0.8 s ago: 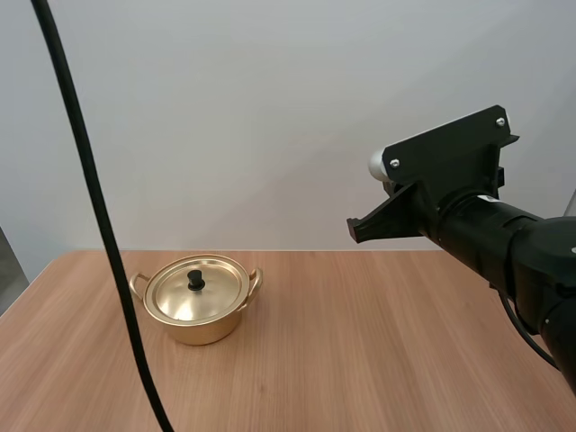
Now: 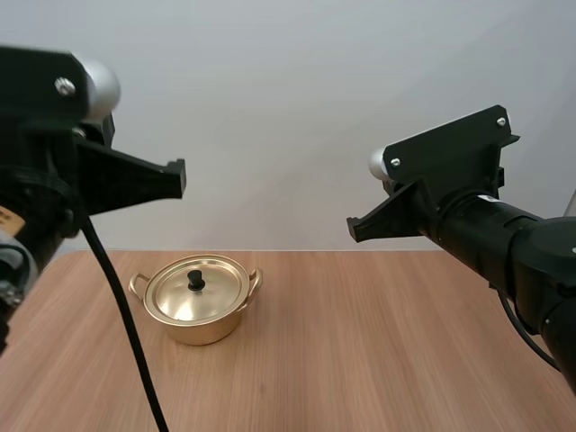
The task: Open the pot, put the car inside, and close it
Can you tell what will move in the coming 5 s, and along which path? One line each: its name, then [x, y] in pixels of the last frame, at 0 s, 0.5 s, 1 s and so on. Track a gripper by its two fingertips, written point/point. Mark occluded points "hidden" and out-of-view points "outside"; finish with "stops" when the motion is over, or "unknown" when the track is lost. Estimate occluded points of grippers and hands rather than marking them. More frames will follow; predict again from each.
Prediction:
robot's left gripper: [84, 114]/[103, 116] [148, 259]/[149, 259] [152, 286]/[152, 286] [162, 287]/[162, 287] [173, 297]/[173, 297] [170, 302]/[170, 302] [167, 294]/[167, 294] [168, 300]/[168, 300] stops
robot's right gripper: [390, 181]/[390, 181] [381, 184]/[381, 184] [381, 184]/[381, 184] [381, 185]/[381, 185] [375, 189]/[375, 189] [374, 191]/[374, 191] [383, 190]/[383, 190] [381, 191]/[381, 191] [378, 212]/[383, 211] [424, 232]/[454, 226] [431, 254]/[431, 254]

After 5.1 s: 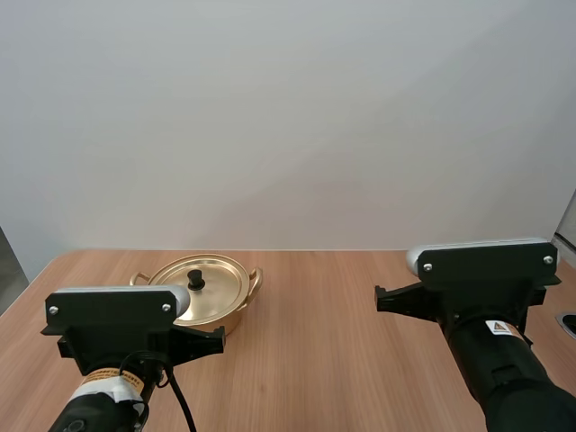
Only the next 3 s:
robot's right gripper: [435, 256]/[435, 256] [412, 271]/[412, 271] [407, 317]/[407, 317] [414, 320]/[414, 320] stops

